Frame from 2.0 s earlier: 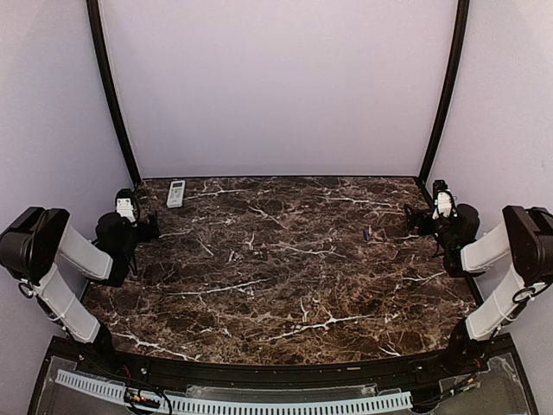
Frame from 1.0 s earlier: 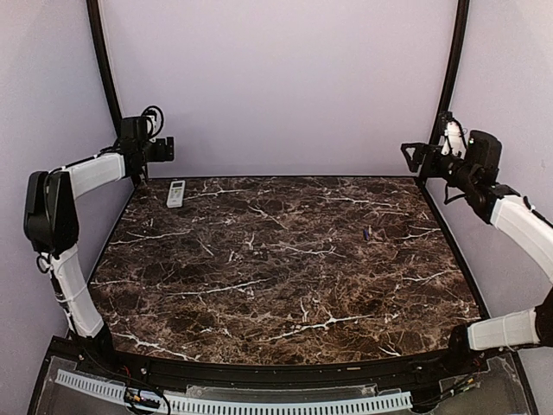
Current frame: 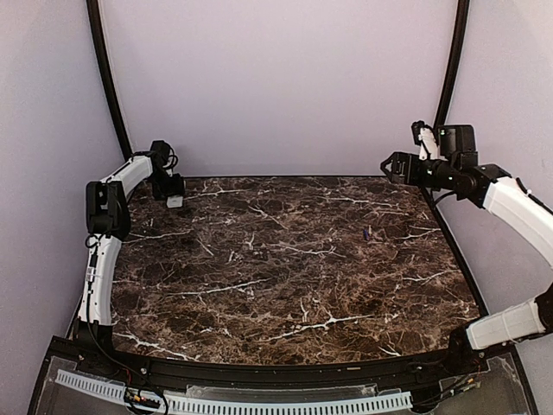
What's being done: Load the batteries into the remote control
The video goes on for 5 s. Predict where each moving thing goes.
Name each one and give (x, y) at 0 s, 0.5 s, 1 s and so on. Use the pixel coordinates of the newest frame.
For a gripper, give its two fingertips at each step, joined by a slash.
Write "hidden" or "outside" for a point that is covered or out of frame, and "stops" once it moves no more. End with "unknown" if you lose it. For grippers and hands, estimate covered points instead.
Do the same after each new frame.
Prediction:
white remote control: (176, 194) (177, 199) (222, 159) (262, 155) (269, 164) (268, 148) (266, 157) (264, 160) (260, 154) (254, 145) (259, 146)
white battery cover: hidden hidden hidden hidden hidden hidden (270, 188) (268, 186) (267, 180) (267, 172) (278, 170)
robot's left gripper: (169, 200)/(186, 196) (172, 204)/(185, 200) (212, 164)/(226, 166) (249, 153)/(255, 173) (260, 167)/(262, 190) (255, 160)/(267, 197) (250, 159)/(271, 181) (258, 161)/(265, 166) (259, 163)/(263, 166) (248, 149)/(251, 151) (246, 146)/(249, 147)
robot's right gripper: (382, 166)/(410, 169) (389, 159)/(418, 163) (345, 167)/(362, 158) (302, 154)/(296, 119) (273, 162)/(265, 141) (262, 151)/(264, 134) (251, 141)/(272, 130) (249, 152)/(269, 141) (255, 162)/(285, 136) (237, 187)/(266, 153) (244, 170)/(263, 151)

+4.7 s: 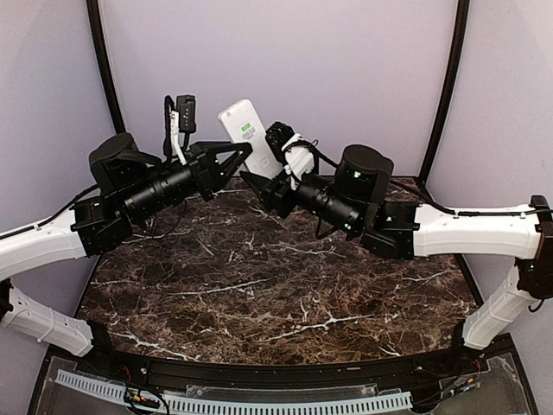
white remote control: (251, 141) (266, 151) (263, 184) (257, 201) (253, 190) (244, 177) (244, 178) (251, 185) (258, 198) (265, 212) (272, 220)
white battery cover: (267, 168) (289, 172) (292, 191) (288, 199) (283, 183) (275, 162) (275, 160) (278, 167) (282, 180) (288, 197) (296, 209)
robot's left gripper: (246, 145)/(250, 147) (230, 150)/(251, 162) (238, 177)/(252, 201) (260, 208)/(262, 211) (243, 191)/(246, 195) (242, 179)/(244, 183) (244, 174)/(250, 196) (257, 195)/(262, 210) (262, 216)/(264, 220) (263, 229)/(265, 233) (268, 237)/(270, 241)
robot's right gripper: (243, 171)/(264, 150) (256, 176)/(272, 153) (279, 213)/(279, 183) (278, 216)/(274, 186) (277, 199)/(285, 150) (270, 173)/(270, 160) (272, 169)/(271, 165) (276, 179)/(275, 175) (278, 196)/(277, 187) (281, 217)/(282, 208) (295, 225)/(294, 220)

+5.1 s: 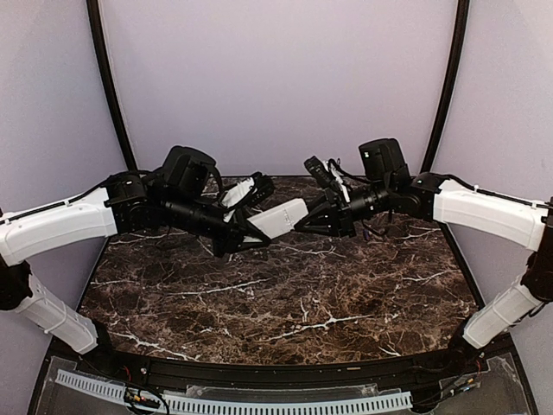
white remote control: (272, 222) (270, 230) (268, 233) (268, 230) (266, 230) (262, 226) (257, 219) (234, 199) (228, 195) (233, 200) (240, 207)
white battery cover: (296, 211) (293, 220) (291, 224) (289, 222) (288, 225) (286, 224) (290, 217) (320, 236) (347, 272) (351, 279) (351, 278)
robot's left gripper: (268, 238)/(269, 242) (263, 253)/(265, 257) (261, 244)/(264, 248) (262, 243)/(264, 247) (259, 243)/(261, 247) (259, 240)/(262, 244) (254, 233)/(257, 237) (226, 213)/(230, 216) (224, 211)/(228, 214) (225, 211)/(229, 214) (234, 218)/(237, 221)
robot's right gripper: (296, 227)/(296, 221) (296, 228)/(296, 224) (300, 237)/(301, 230) (297, 230)/(297, 223) (294, 231)/(294, 227) (288, 234)/(288, 232) (288, 229)/(288, 229) (319, 230)/(319, 230) (345, 279)/(346, 279) (341, 285)/(349, 279) (311, 240)/(316, 186)

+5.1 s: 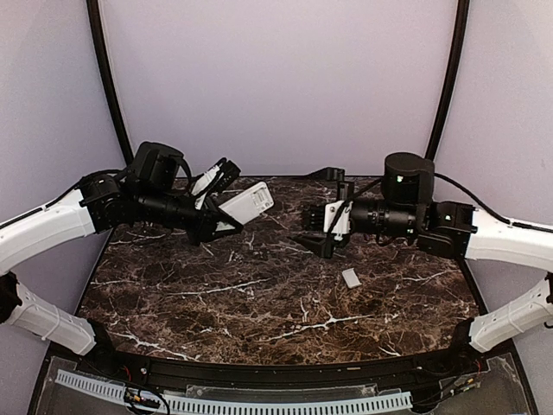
white remote control: (242, 208) (246, 219) (246, 221) (250, 239) (269, 296) (273, 307) stops
robot's left gripper: (239, 225)/(241, 228) (242, 235)/(244, 239) (243, 237)/(245, 241) (229, 216)/(247, 240) (207, 191)/(233, 215) (205, 191)/(232, 214) (205, 192)/(232, 216) (205, 192)/(232, 216) (204, 195)/(230, 219) stops
robot's right gripper: (289, 236)/(292, 181) (265, 226)/(256, 184) (256, 223)/(248, 201) (263, 237)/(258, 211) (288, 319)/(287, 300) (285, 322)/(286, 300) (287, 320)/(287, 297) (289, 317)/(287, 293) (348, 182)/(357, 179) (369, 228)/(378, 227) (370, 226)/(377, 226)

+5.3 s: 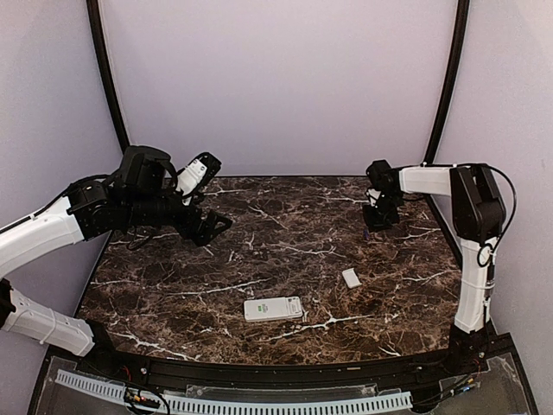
white remote control: (273, 309) (273, 309) (273, 309) (273, 309) (273, 309) (273, 309) (280, 311) (287, 314) stops
small battery: (370, 232) (371, 232) (357, 239) (334, 255) (317, 291) (319, 299) (315, 297) (310, 296) (310, 301) (311, 306) (310, 307)
robot's left gripper: (204, 199)/(231, 223) (204, 199)/(231, 224) (205, 208)/(229, 237) (226, 266)/(233, 304) (237, 293)/(240, 326) (247, 297)/(251, 326) (253, 307)/(256, 326) (264, 316)/(274, 337) (264, 315)/(278, 340) (268, 315)/(282, 338) (271, 316)/(283, 338)
robot's right gripper: (371, 230)/(376, 229) (374, 231)/(375, 231) (381, 219)/(383, 219) (329, 261)/(330, 260) (317, 291)/(319, 291) (321, 299)/(322, 299) (316, 298)/(317, 298) (314, 302)/(315, 301) (313, 307)/(314, 307) (313, 307)/(314, 307) (307, 307)/(309, 307)

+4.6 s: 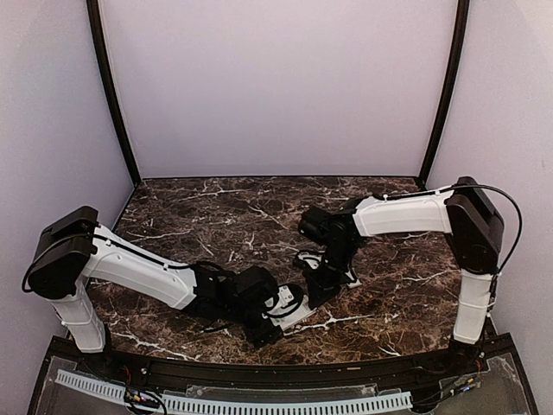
white remote control: (289, 316) (289, 316) (289, 316) (290, 316) (293, 315) (298, 315) (302, 316) stops
robot's left gripper: (269, 315)/(282, 338) (271, 316)/(283, 338) (273, 315)/(283, 334) (273, 316)/(282, 333) (274, 315)/(283, 332) (278, 315)/(287, 333) (281, 316)/(288, 333) (284, 312)/(290, 332) stops
robot's right gripper: (312, 307)/(313, 307) (307, 308)/(309, 308) (306, 308)/(307, 308) (306, 307)/(308, 306) (301, 304)/(308, 303) (300, 299)/(311, 297) (322, 266)/(329, 263) (335, 316)/(329, 302) (327, 318)/(322, 308) (326, 321)/(323, 314) (325, 320)/(322, 314)

